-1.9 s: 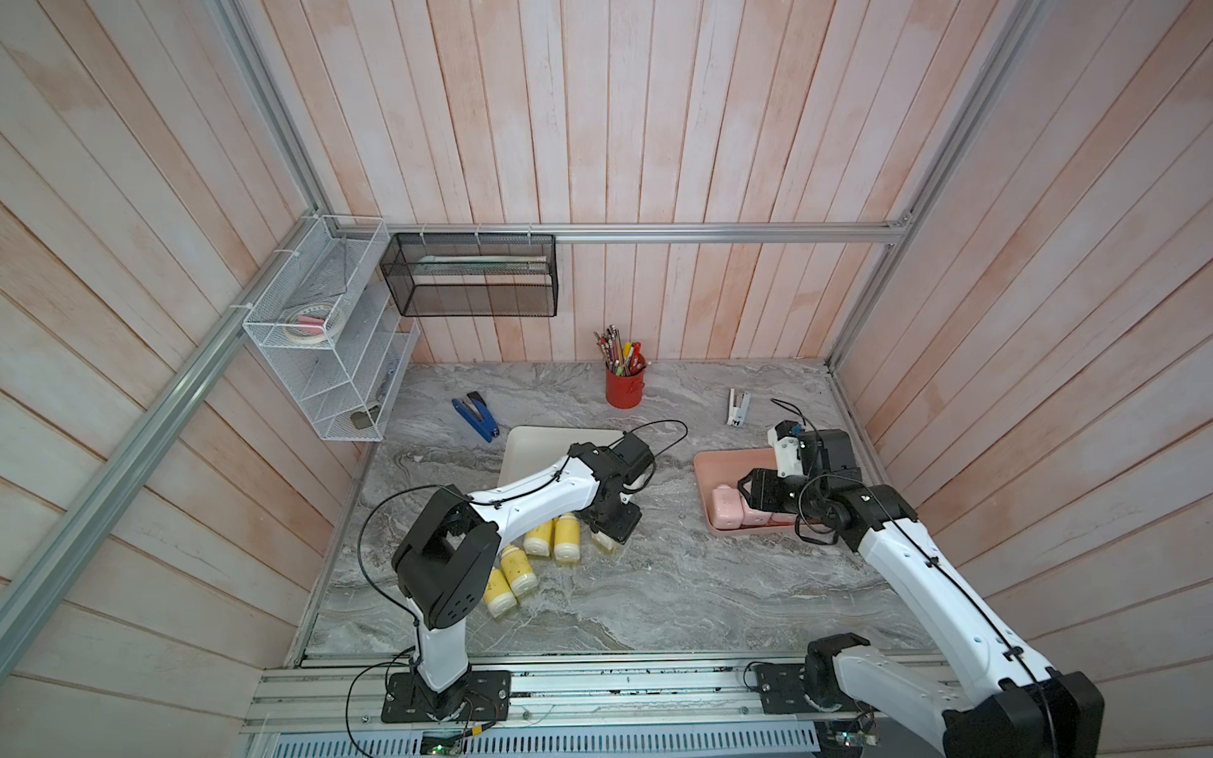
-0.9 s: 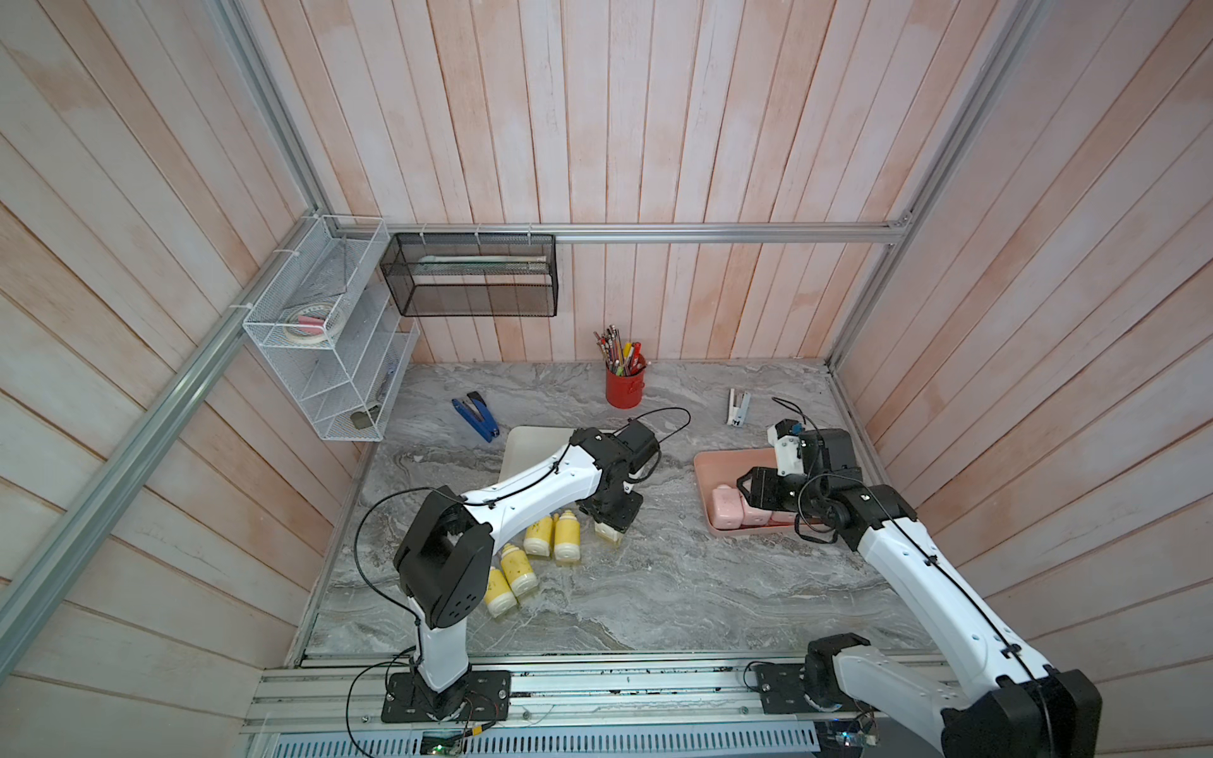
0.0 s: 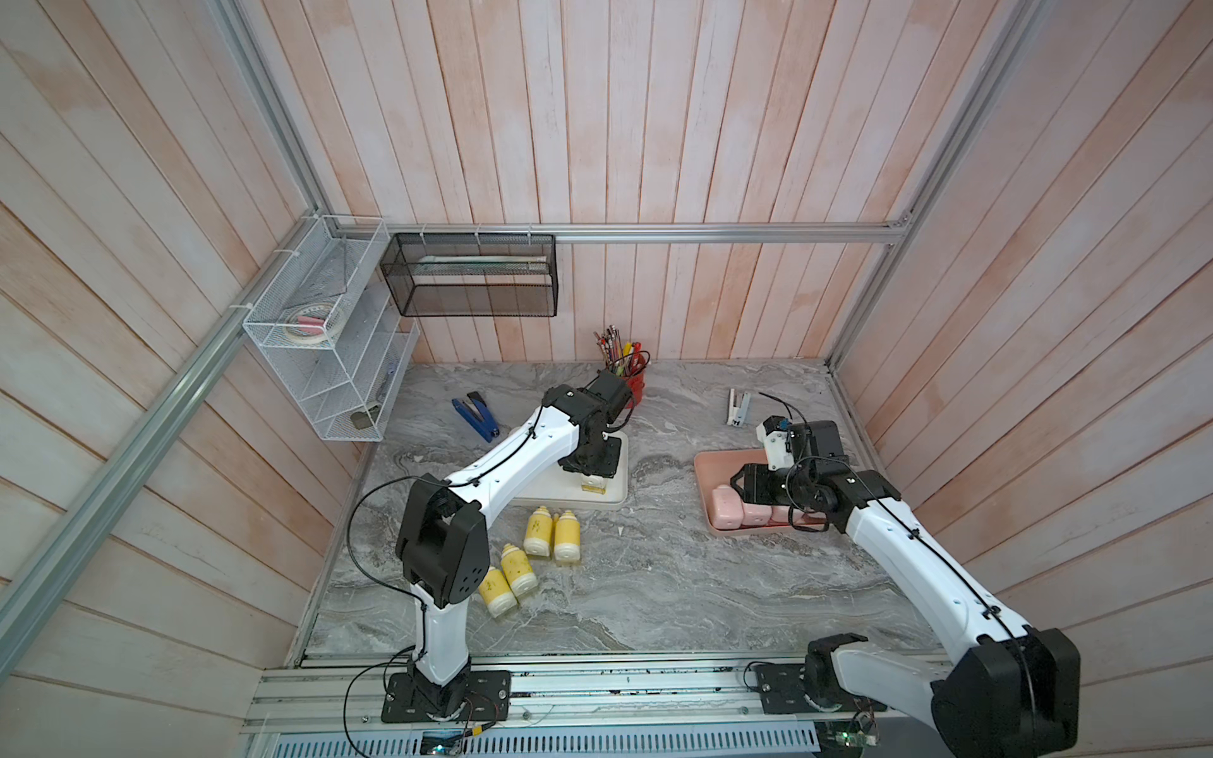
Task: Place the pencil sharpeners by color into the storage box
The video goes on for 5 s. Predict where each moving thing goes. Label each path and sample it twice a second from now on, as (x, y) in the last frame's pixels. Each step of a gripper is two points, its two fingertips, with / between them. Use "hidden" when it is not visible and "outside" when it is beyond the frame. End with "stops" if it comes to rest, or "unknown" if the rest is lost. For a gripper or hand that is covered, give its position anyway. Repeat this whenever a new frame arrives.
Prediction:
robot's left gripper: (585, 467)/(608, 471) (593, 461)/(615, 463) (595, 468)/(617, 469) (595, 480)/(617, 480) (598, 483)/(620, 484) (599, 483)/(620, 483) (597, 486)/(625, 485) (596, 481)/(625, 480) (596, 447)/(628, 445) (570, 475)/(605, 474) (557, 520)/(591, 518)

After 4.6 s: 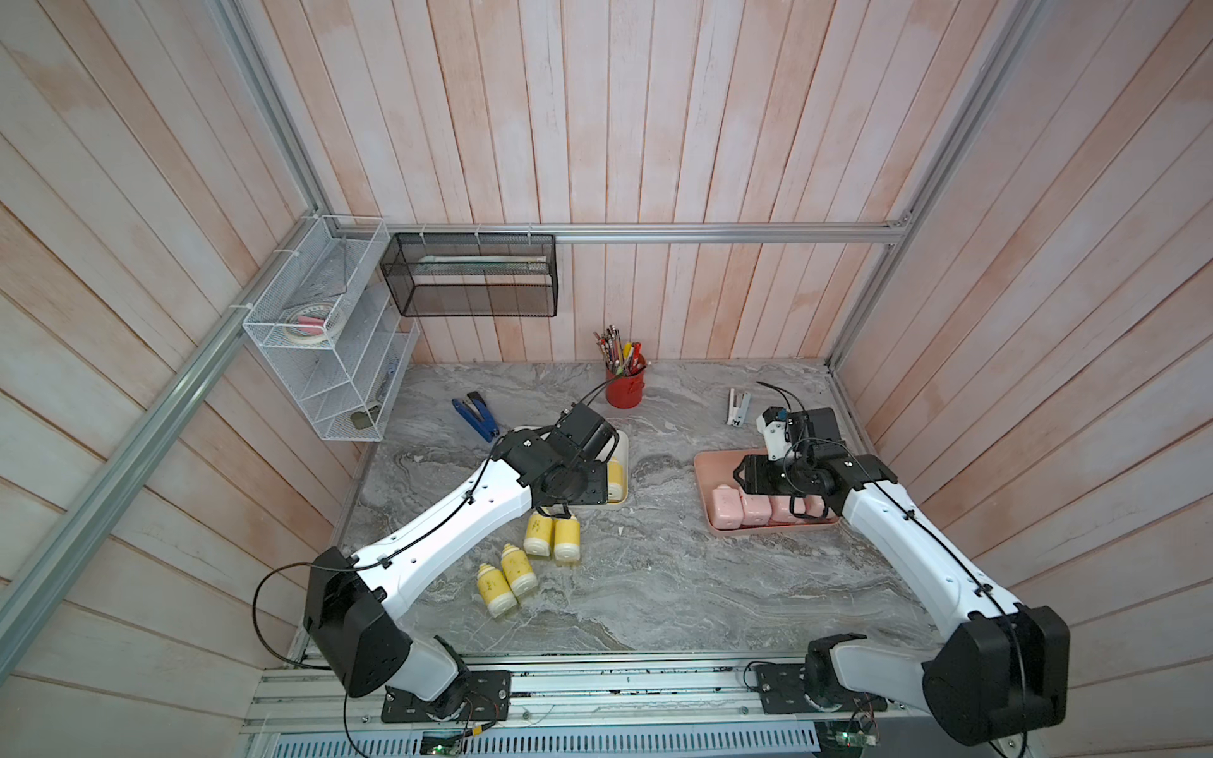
yellow pencil sharpener: (567, 536) (567, 536) (567, 536) (567, 536) (567, 536) (569, 537) (574, 538) (578, 537) (582, 531) (577, 514) (569, 487)
robot's left gripper: (565, 489)/(600, 488) (559, 526)/(592, 524) (566, 530)/(598, 528) (561, 530)/(594, 527) (556, 537)/(588, 534) (558, 541)/(589, 538) (564, 541)/(589, 540) (567, 541)/(590, 540) (572, 535)/(596, 534) (571, 513)/(596, 514) (559, 480)/(583, 480)

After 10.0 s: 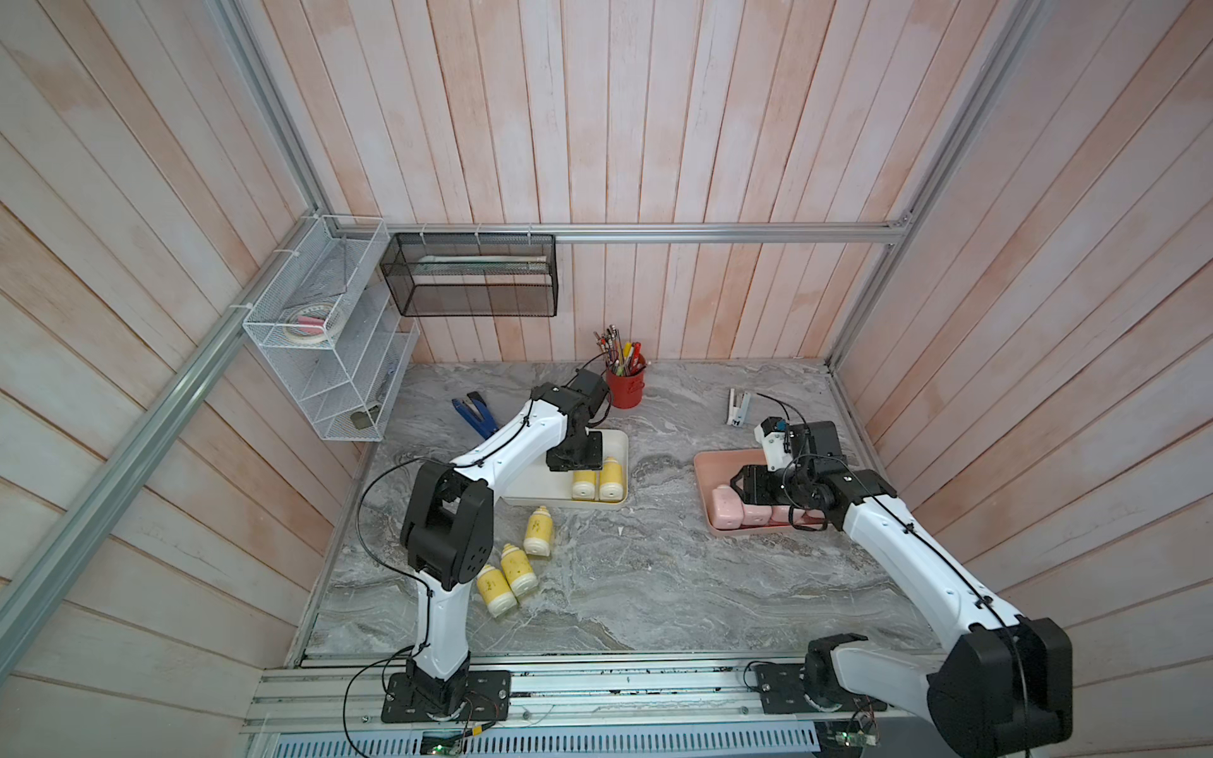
yellow pencil sharpener: (538, 532) (538, 532) (538, 532) (538, 532) (538, 532) (538, 532) (538, 532) (538, 532) (538, 529) (536, 512) (534, 495)
robot's left gripper: (569, 468)/(595, 467) (550, 471)/(579, 470) (526, 530)/(556, 528) (529, 526)/(559, 523) (527, 529)/(558, 527) (526, 534)/(556, 531) (527, 535)/(555, 533) (529, 536)/(553, 535) (528, 533)/(551, 531) (525, 511)/(550, 510) (531, 490)/(555, 490)

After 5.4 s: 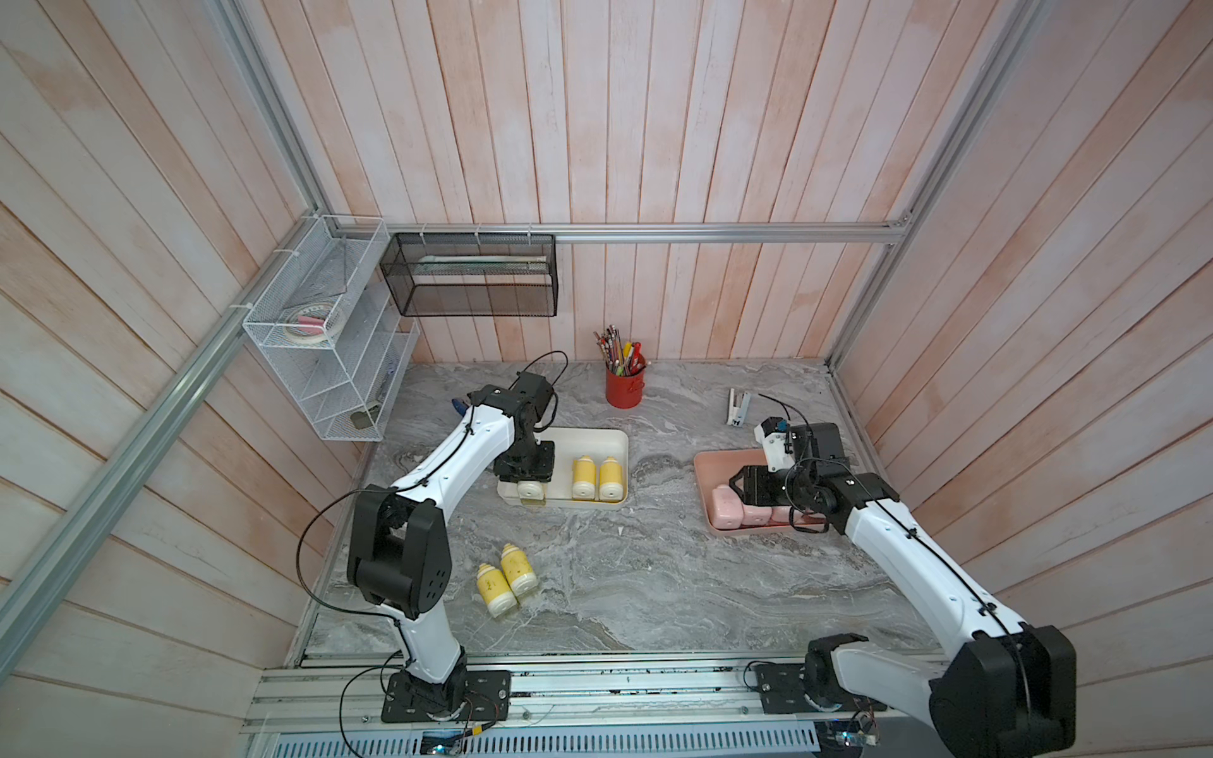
yellow pencil sharpener: (533, 481) (537, 473) (543, 471) (552, 474) stops
robot's left gripper: (523, 480)/(547, 481) (528, 470)/(550, 470) (533, 468)/(555, 467) (543, 475)/(564, 474) (546, 479)/(568, 477) (549, 482)/(570, 480) (549, 483)/(572, 481) (548, 484)/(573, 482) (548, 479)/(573, 477) (546, 460)/(572, 458) (538, 472)/(567, 471)

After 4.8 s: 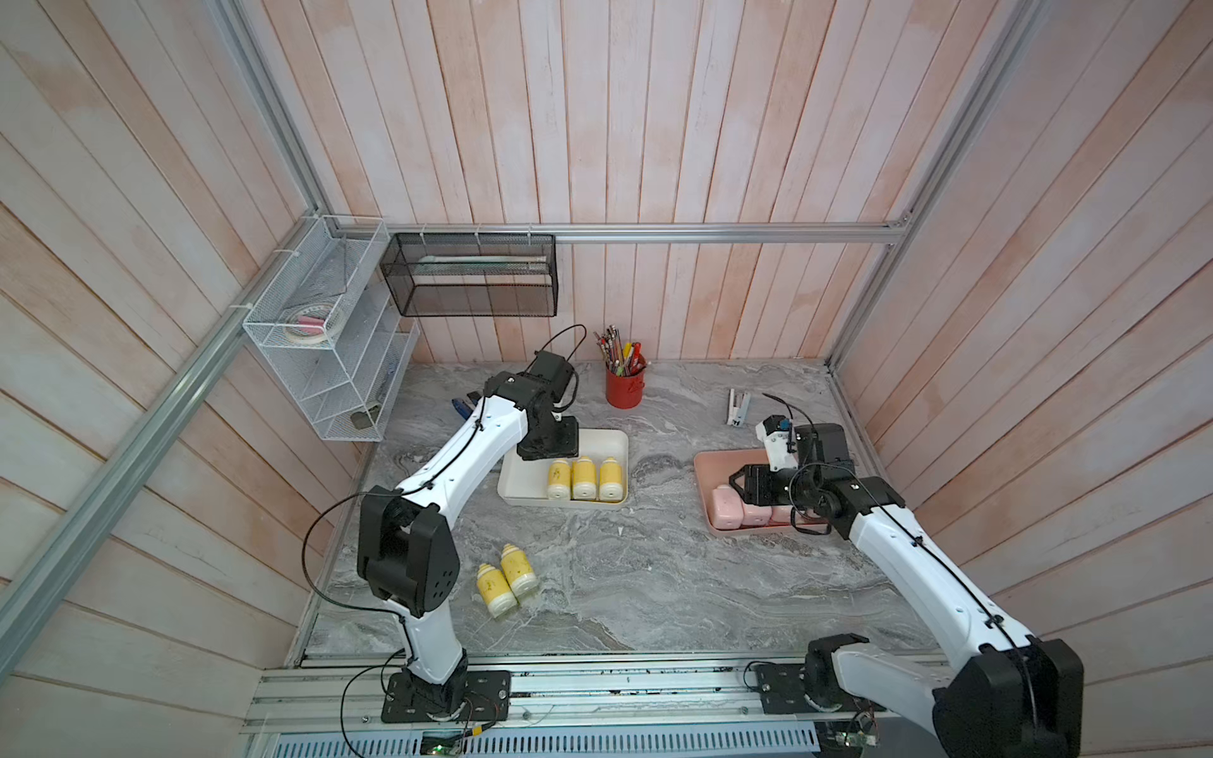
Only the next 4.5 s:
robot's left gripper: (546, 454)/(574, 452) (540, 483)/(569, 481) (546, 477)/(572, 475) (548, 476)/(571, 475) (550, 476)/(571, 475) (550, 473)/(571, 472) (548, 477)/(573, 476) (545, 473)/(573, 471) (530, 451)/(561, 447) (509, 537)/(542, 527)

